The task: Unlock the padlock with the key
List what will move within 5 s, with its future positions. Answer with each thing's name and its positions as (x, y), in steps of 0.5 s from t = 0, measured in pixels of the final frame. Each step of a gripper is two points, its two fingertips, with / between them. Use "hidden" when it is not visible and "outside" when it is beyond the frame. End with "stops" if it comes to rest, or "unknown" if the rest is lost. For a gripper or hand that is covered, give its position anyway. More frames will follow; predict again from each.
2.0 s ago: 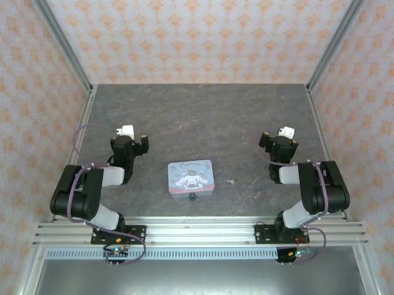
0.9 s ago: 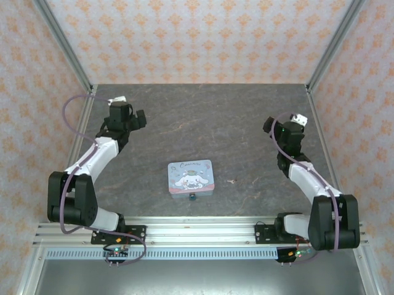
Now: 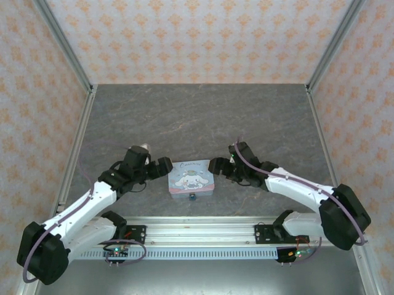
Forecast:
light blue cartoon tin box: (191, 178) (191, 178) (193, 172) (204, 153) (203, 148) stops
small teal padlock: (192, 197) (192, 197) (194, 191) (204, 170) (203, 165) stops
robot's left gripper: (152, 170)/(169, 164) (164, 174)/(176, 171) (173, 166)/(183, 163) (186, 145)/(197, 142) (183, 143)/(197, 139) (177, 133)/(195, 128) (165, 152)/(183, 145) (168, 158)/(186, 150) (172, 156)/(190, 149) stops
robot's right gripper: (211, 167)/(225, 171) (209, 169)/(219, 172) (210, 163)/(215, 165) (221, 143)/(226, 146) (218, 138)/(224, 142) (223, 128)/(240, 138) (232, 157)/(242, 162) (236, 174)/(243, 179) (234, 173)/(241, 178) (232, 176)/(239, 181) (233, 177)/(239, 181)

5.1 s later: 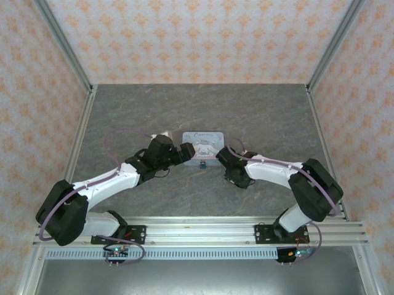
small silver keys on a ring: (232, 181) (230, 181) (228, 178) (224, 167) (215, 156) (209, 147) (210, 147) (210, 147) (210, 147) (209, 144) (207, 137)
robot's left gripper: (174, 157)/(192, 149) (174, 157)/(192, 150) (171, 157)/(189, 149) (177, 158)/(193, 148) (191, 156)/(200, 142) (196, 142)/(202, 133) (201, 142)/(207, 138) (206, 142)/(210, 138) (210, 141)/(210, 141) (210, 141)/(210, 141) (206, 132)/(206, 132)
robot's right gripper: (233, 178)/(239, 181) (234, 178)/(236, 179) (235, 177)/(235, 177) (228, 164)/(228, 164) (216, 151)/(216, 151) (212, 142)/(212, 142) (213, 145)/(213, 145) (213, 146)/(213, 146) (213, 147)/(213, 147) (216, 142)/(222, 146) (220, 139)/(225, 143)

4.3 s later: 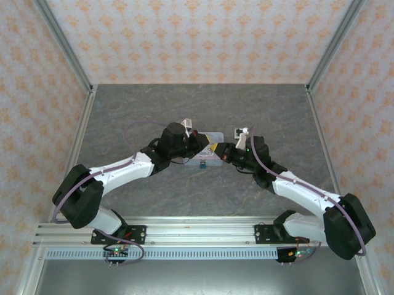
small silver keys on a ring: (210, 146) (208, 139) (206, 132) (206, 130) (207, 130) (207, 131) stops
robot's left gripper: (210, 141)/(210, 141) (210, 139)/(210, 139) (204, 123)/(204, 123) (205, 120)/(205, 120) (206, 120)/(206, 120) (206, 122)/(206, 122) stops
robot's right gripper: (214, 147)/(214, 147) (223, 138)/(229, 142) (217, 134)/(221, 138) (211, 119)/(213, 122) (209, 121)/(210, 124) (208, 127)/(209, 130) (208, 128)/(209, 130) (207, 130)/(208, 131) stops

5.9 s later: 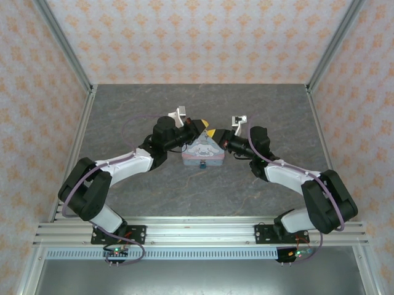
small silver keys on a ring: (206, 134) (207, 136) (209, 138) (212, 140) (211, 139) (210, 138) stops
robot's left gripper: (208, 124)/(208, 124) (209, 125)/(209, 125) (200, 132)/(208, 121) (184, 141)/(198, 132) (190, 175)/(204, 175) (195, 167)/(207, 168) (199, 162)/(210, 164) (204, 160)/(214, 161) (208, 160)/(216, 158) stops
robot's right gripper: (208, 133)/(208, 133) (209, 135)/(209, 135) (212, 135)/(212, 135) (217, 137)/(217, 137) (215, 134)/(215, 134) (214, 136)/(214, 136) (212, 135)/(212, 135) stops

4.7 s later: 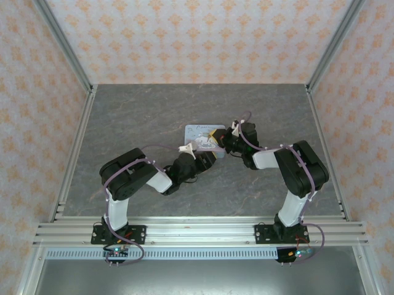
small silver keys on a ring: (207, 136) (207, 136) (207, 136) (209, 135) (211, 134) (214, 140) (221, 162) (222, 170) (219, 164) (217, 159) (216, 157)
robot's left gripper: (210, 159)/(215, 155) (210, 158)/(214, 156) (210, 158)/(213, 156) (210, 157)/(211, 156) (208, 161)/(210, 160) (206, 163)/(207, 163) (208, 164)/(209, 164) (211, 161)/(212, 161) (211, 152)/(212, 152) stops
robot's right gripper: (211, 134)/(211, 134) (211, 134)/(211, 134) (211, 134)/(211, 134) (211, 133)/(211, 133) (214, 132)/(214, 132) (216, 121)/(216, 121) (222, 160)/(222, 160) (224, 168)/(224, 168) (221, 165)/(221, 165) (219, 160)/(219, 160) (219, 159)/(219, 159)

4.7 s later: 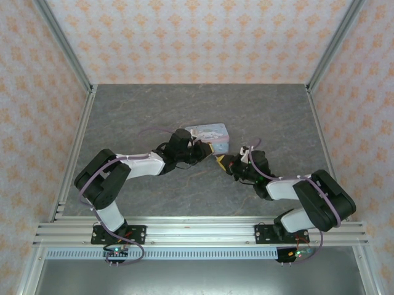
light blue cartoon tin box: (207, 140) (207, 139) (207, 139) (207, 139) (207, 139) (207, 139) (206, 137) (205, 136) (204, 135) (202, 133) (201, 132)
small silver keys on a ring: (216, 158) (216, 156) (215, 155) (215, 155) (215, 155) (215, 155) (215, 153) (214, 151) (214, 149) (212, 148) (211, 146)
robot's left gripper: (212, 152)/(213, 151) (212, 152)/(213, 151) (212, 152)/(213, 151) (212, 152)/(213, 151) (213, 151)/(214, 151) (213, 151)/(214, 151) (212, 151)/(212, 151) (211, 149)/(212, 149) (211, 147)/(212, 146) (209, 145)/(210, 144) (208, 144)/(209, 143)
robot's right gripper: (219, 160)/(219, 160) (218, 159)/(218, 159) (218, 157)/(218, 157) (218, 157)/(218, 157) (218, 157)/(218, 157) (218, 156)/(218, 156) (217, 156)/(217, 156) (218, 153)/(218, 153) (216, 151)/(216, 151) (215, 148)/(215, 148) (214, 147)/(214, 147)

